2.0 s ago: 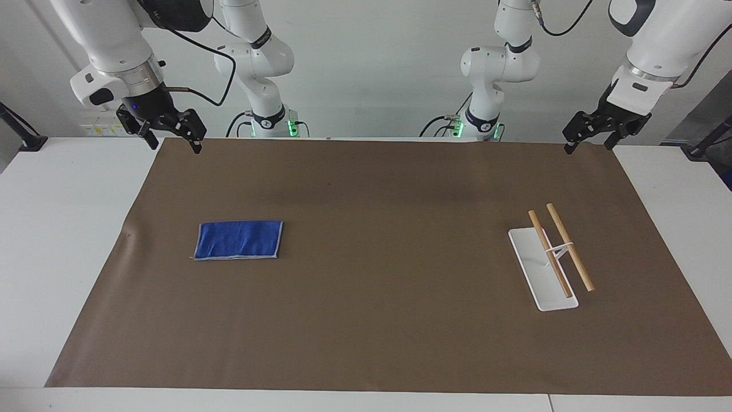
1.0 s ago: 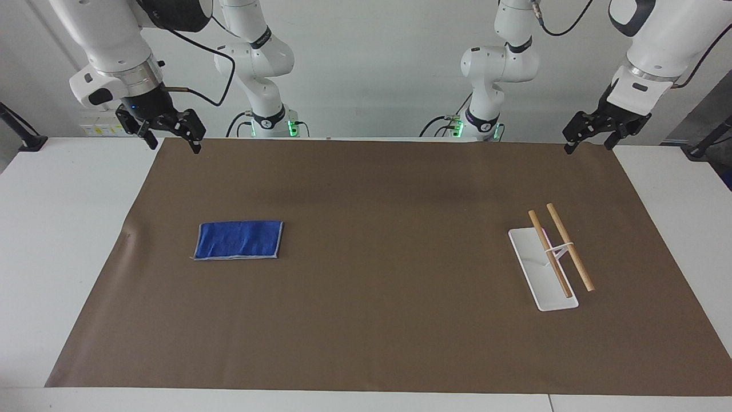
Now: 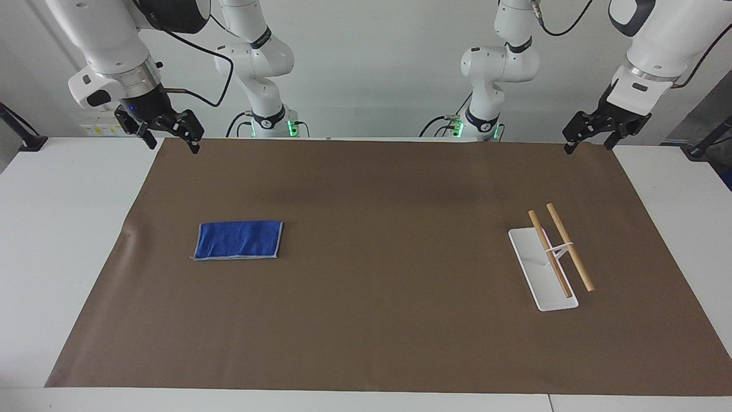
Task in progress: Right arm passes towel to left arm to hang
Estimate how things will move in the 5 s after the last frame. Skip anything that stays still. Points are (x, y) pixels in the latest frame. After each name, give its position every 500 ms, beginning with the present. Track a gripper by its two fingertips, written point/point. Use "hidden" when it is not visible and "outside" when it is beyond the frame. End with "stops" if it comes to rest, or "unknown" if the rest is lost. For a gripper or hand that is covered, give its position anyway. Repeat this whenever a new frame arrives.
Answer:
robot's right gripper: (155, 146)/(195, 150) (155, 146)/(195, 150) (155, 146)/(195, 150) (184, 168)/(222, 170) (209, 190)/(244, 190) (208, 214)/(240, 216) (204, 229)/(235, 230) (210, 238)/(241, 237) (212, 238)/(243, 237) (225, 240)/(233, 240) (233, 241)/(234, 241)

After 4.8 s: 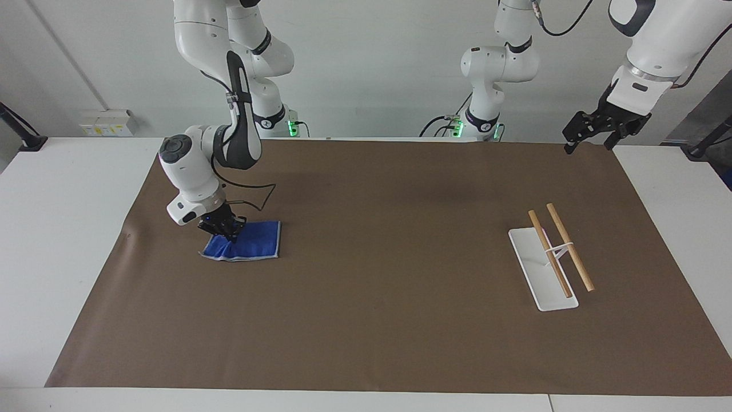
blue towel: (244, 240) (251, 243) (260, 227) (305, 214) (353, 204) (396, 201) (409, 201) (412, 199) (413, 199) (421, 202) (466, 219)
robot's left gripper: (570, 151)/(607, 147) (570, 151)/(607, 147) (570, 151)/(607, 147) (565, 150)/(603, 146) (546, 139)/(583, 137) (489, 170)/(502, 158) (457, 184)/(453, 172) (440, 209)/(434, 194) (433, 210)/(431, 202) (437, 208)/(437, 208) (489, 225)/(489, 225)
robot's right gripper: (232, 241)/(234, 241) (234, 234)/(236, 234) (250, 216)/(252, 216) (294, 202)/(295, 202) (340, 195)/(340, 196) (390, 192)/(390, 193) (396, 193)/(396, 194) (401, 191)/(402, 192) (401, 192)/(401, 193) (401, 192)/(401, 193) (387, 195)/(392, 201)

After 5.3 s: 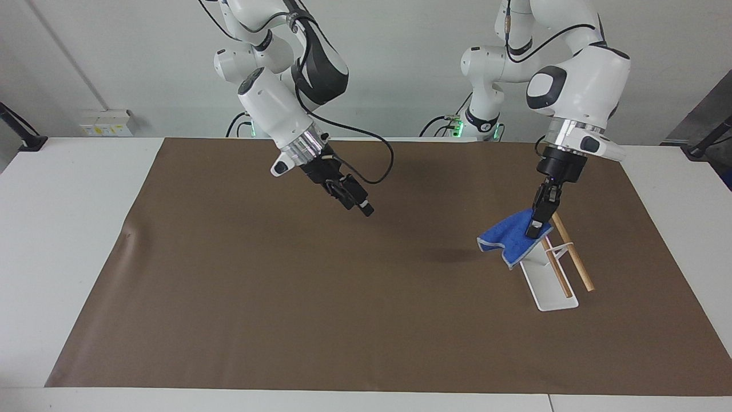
blue towel: (515, 237) (528, 249) (541, 265) (574, 267) (581, 267) (583, 266) (574, 266) (564, 269) stops
robot's left gripper: (532, 237)/(532, 237) (539, 252)/(539, 251) (560, 266)/(560, 265) (613, 263)/(612, 262) (623, 263)/(623, 262) (627, 262)/(627, 262) (608, 252)/(608, 252) (587, 252)/(587, 251) (580, 252)/(580, 251) (582, 258)/(582, 258) (590, 258)/(589, 257)
robot's right gripper: (350, 208)/(369, 214) (264, 225)/(295, 229) (211, 196)/(248, 201) (169, 162)/(209, 167) (153, 155)/(192, 161) (154, 154)/(193, 159) (148, 154)/(187, 159) (150, 154)/(189, 159) (145, 159)/(186, 163) (151, 155)/(191, 159) (153, 155)/(193, 159)

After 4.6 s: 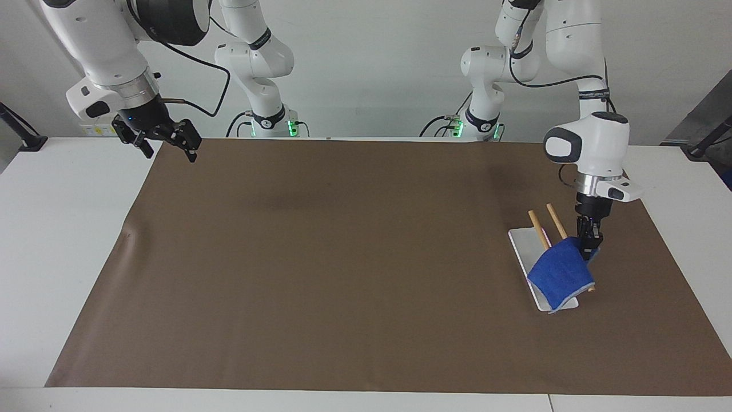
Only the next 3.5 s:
robot's left gripper: (585, 258)/(585, 258) (591, 258)/(591, 257) (616, 264)/(606, 249) (621, 251)/(622, 229) (609, 184)/(630, 168) (596, 145)/(634, 135) (593, 157)/(631, 149) unknown

